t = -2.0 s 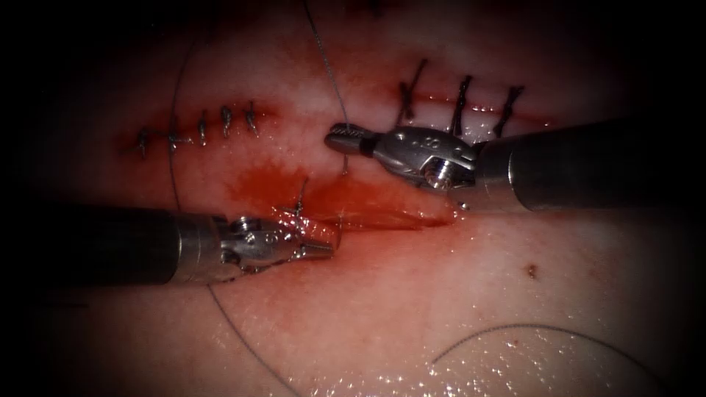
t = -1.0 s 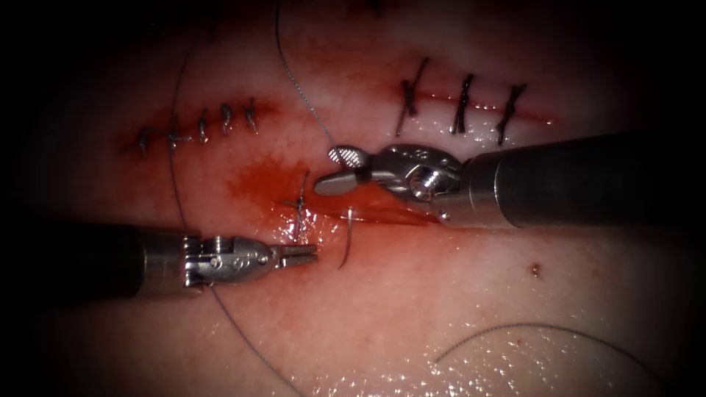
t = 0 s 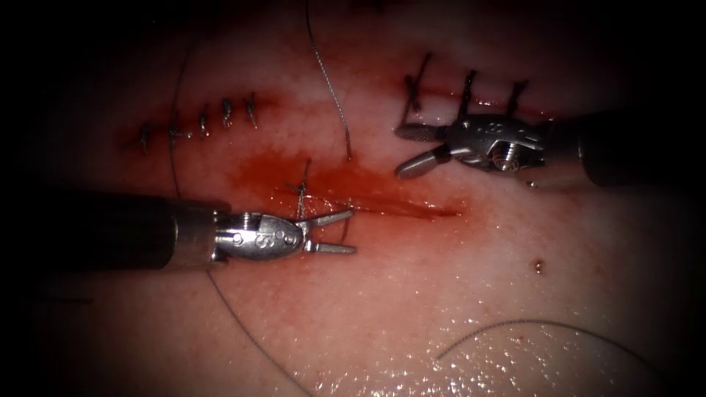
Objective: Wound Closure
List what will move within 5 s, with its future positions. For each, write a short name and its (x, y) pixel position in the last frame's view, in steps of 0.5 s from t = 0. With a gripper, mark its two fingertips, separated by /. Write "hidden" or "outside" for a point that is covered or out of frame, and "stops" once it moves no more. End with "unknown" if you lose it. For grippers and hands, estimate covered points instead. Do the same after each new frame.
curved suture needle: (350, 203) (350, 201) (342, 234) (329, 229) (324, 155) (330, 130) (349, 170) (355, 175) (356, 185) (377, 181) (375, 193)
grey suture thread: (207, 270) (205, 265) (206, 270) (205, 265) (203, 261) (202, 258) (202, 257) stops
left gripper: (352, 214)/(356, 250) (357, 214)/(357, 228) (342, 259)/(339, 271) (328, 250)/(324, 265) (328, 184)/(330, 203) (339, 169)/(343, 187) (362, 218)/(365, 232) (372, 223)/(374, 237) (371, 234)/(373, 249) (354, 211)/(356, 301) (338, 217)/(339, 250)
right gripper: (395, 131)/(396, 173) (399, 136)/(402, 180) (396, 140)/(397, 184) (390, 148)/(394, 193) (392, 155)/(395, 199) (388, 154)/(388, 191) (376, 145)/(368, 167) (352, 153)/(343, 173) (331, 184)/(328, 192) (354, 165)/(351, 174) (349, 165)/(346, 175)

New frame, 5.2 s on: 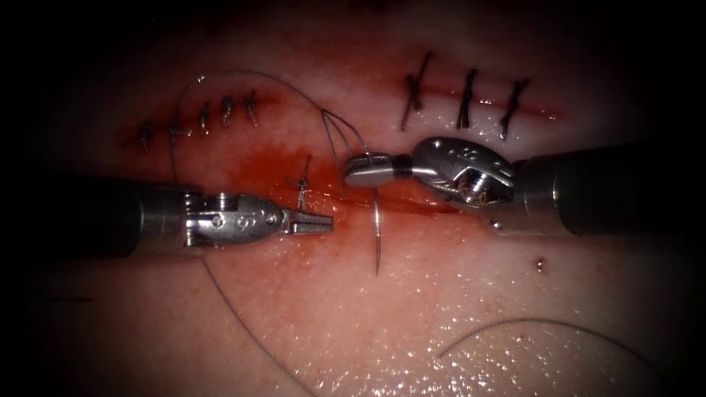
curved suture needle: (374, 198) (363, 188) (352, 178) (346, 171) (334, 185) (338, 193) (341, 194) (342, 192) (345, 185) (345, 181) (335, 191)
left gripper: (332, 219)/(332, 229) (332, 214)/(331, 223) (333, 208)/(330, 216) (335, 207)/(331, 213) (322, 205)/(318, 213) (321, 215)/(319, 223) (329, 255)/(328, 264) (329, 273)/(329, 282) stops
right gripper: (347, 164)/(344, 175) (339, 152)/(336, 166) (331, 141)/(328, 156) (327, 130)/(324, 148) (318, 146)/(315, 163) (316, 155)/(314, 171) (321, 156)/(319, 171) (324, 151)/(321, 167) (326, 144)/(323, 157) (328, 136)/(324, 147) (314, 147)/(310, 158)

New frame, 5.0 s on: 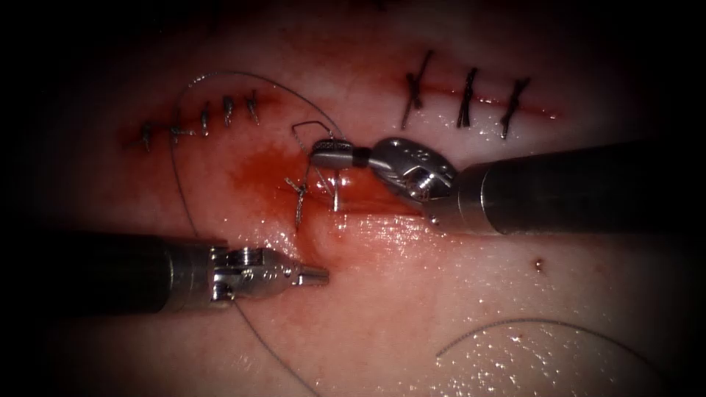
curved suture needle: (335, 191) (330, 206) (322, 234) (325, 236) (339, 206) (344, 194) (338, 207) (327, 229) (317, 251) (307, 283) (297, 314)
left gripper: (329, 272)/(329, 281) (325, 278)/(324, 287) (303, 272)/(302, 281) (301, 259)/(300, 269) (322, 236)/(317, 259) (342, 234)/(337, 253) (342, 248)/(338, 262) (329, 263)/(325, 278) (317, 279)/(311, 294) (305, 314)/(297, 329) (293, 350)/(284, 363)
right gripper: (314, 147)/(310, 158) (307, 170)/(303, 181) (300, 202)/(297, 213) (307, 204)/(301, 230) (363, 177)/(361, 204) (384, 169)/(383, 195) (384, 169)/(382, 199) (383, 167)/(382, 204) (383, 165)/(383, 210) (364, 182)/(366, 228) (345, 199)/(348, 247)

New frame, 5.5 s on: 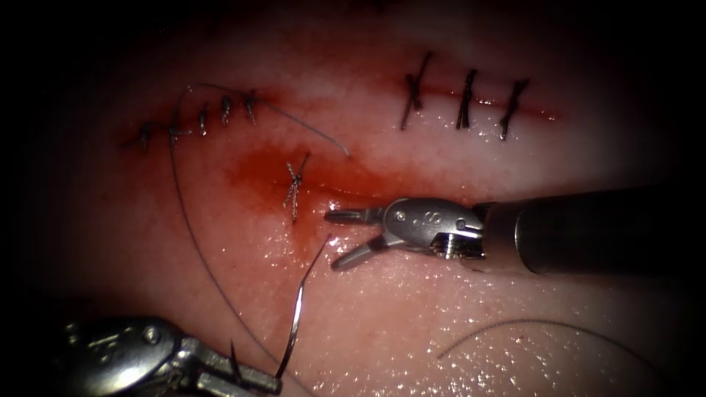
curved suture needle: (287, 345) (273, 340) (241, 305) (204, 262) (182, 239) (159, 217) (148, 206) (145, 214) (120, 207) (126, 206) (140, 229)
grey suture thread: (199, 254) (199, 254) (205, 251) (214, 248) (210, 240) (207, 232) (210, 226) (211, 226) (216, 243) (219, 244) (225, 251)
left gripper: (281, 385)/(270, 396) (272, 385)/(267, 396) (246, 353)/(244, 371) (216, 313)/(217, 339) (193, 290)/(195, 315) (169, 267)/(172, 291) (160, 249)/(162, 270) (158, 257)/(160, 279) (140, 251)/(143, 271) (147, 248)/(150, 268) (165, 272)/(167, 291)
right gripper: (325, 216)/(331, 266) (322, 229)/(323, 245) (297, 269)/(297, 280) (267, 316)/(268, 329) (288, 288)/(289, 299) (308, 259)/(309, 269) (306, 307)/(307, 318) (255, 340)/(257, 357) (332, 213)/(335, 271) (322, 242)/(324, 267) (309, 328)/(311, 339)

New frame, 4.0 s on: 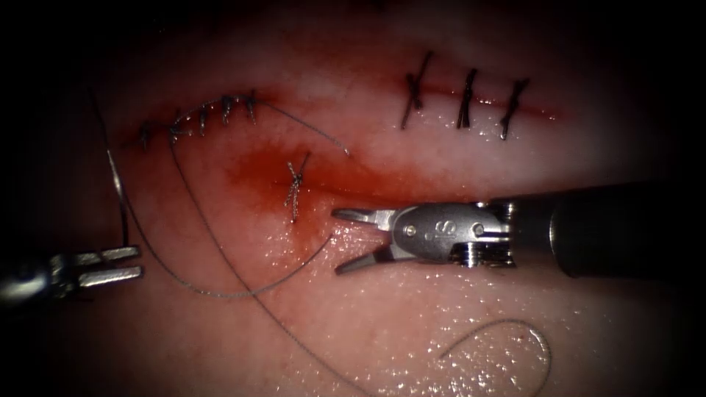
curved suture needle: (120, 207) (126, 206) (140, 229) (145, 247) (133, 237) (129, 226) (133, 222) (137, 219) (137, 219) (133, 218) (125, 213)
grey suture thread: (216, 243) (219, 244) (225, 251) (231, 258) (235, 264) (239, 268) (241, 272) (243, 275) (244, 278) stops
left gripper: (140, 251)/(143, 271) (147, 248)/(150, 268) (165, 272)/(167, 291) (172, 292)/(174, 312) (159, 284)/(162, 303) (155, 273)/(157, 292) (160, 266)/(162, 286) (163, 261)/(165, 281) (164, 261)/(165, 281) (160, 259)/(162, 279) (150, 255)/(152, 275)
right gripper: (332, 213)/(335, 271) (322, 242)/(324, 267) (309, 328)/(311, 339) (287, 384)/(296, 394) (309, 305)/(319, 344) (332, 265)/(339, 312) (333, 289)/(337, 316) (333, 320)/(334, 329) (325, 375)/(327, 378) (303, 361)/(316, 379) (347, 271)/(362, 334)

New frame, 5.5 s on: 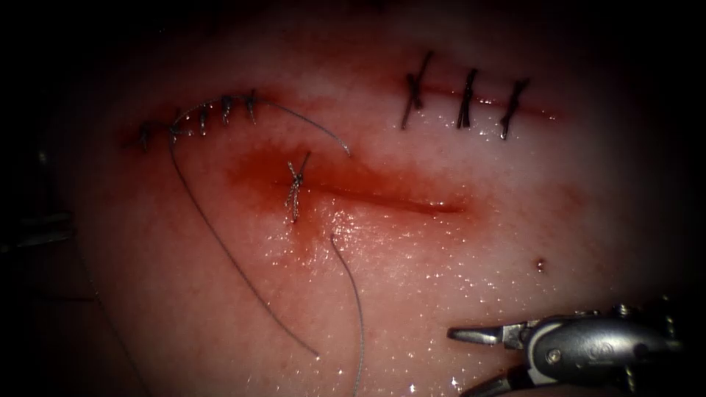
curved suture needle: (47, 183) (88, 189) (94, 190) (98, 191) (104, 195) (104, 195) (104, 195) (104, 195) (111, 196) stops
grey suture thread: (240, 277) (243, 279) (243, 279) (243, 279) (254, 298) (335, 303) (335, 309) (350, 309) (350, 309) (347, 312) (344, 316)
left gripper: (71, 218)/(73, 234) (117, 226)/(120, 243) (120, 226)/(124, 243) (126, 228)/(129, 246) (134, 233)/(137, 250) (134, 233)/(137, 250) (134, 233)/(137, 250) (134, 233)/(137, 250) (142, 234)/(146, 251) stops
right gripper: (448, 333)/(459, 396) (367, 243)/(377, 300) (330, 223)/(339, 277) (321, 237)/(322, 247) (336, 312)/(338, 323) (339, 396)/(341, 396) (338, 341)/(355, 396) (346, 239)/(363, 294) (319, 224)/(328, 264) (328, 282)/(334, 308) (336, 339)/(341, 353)

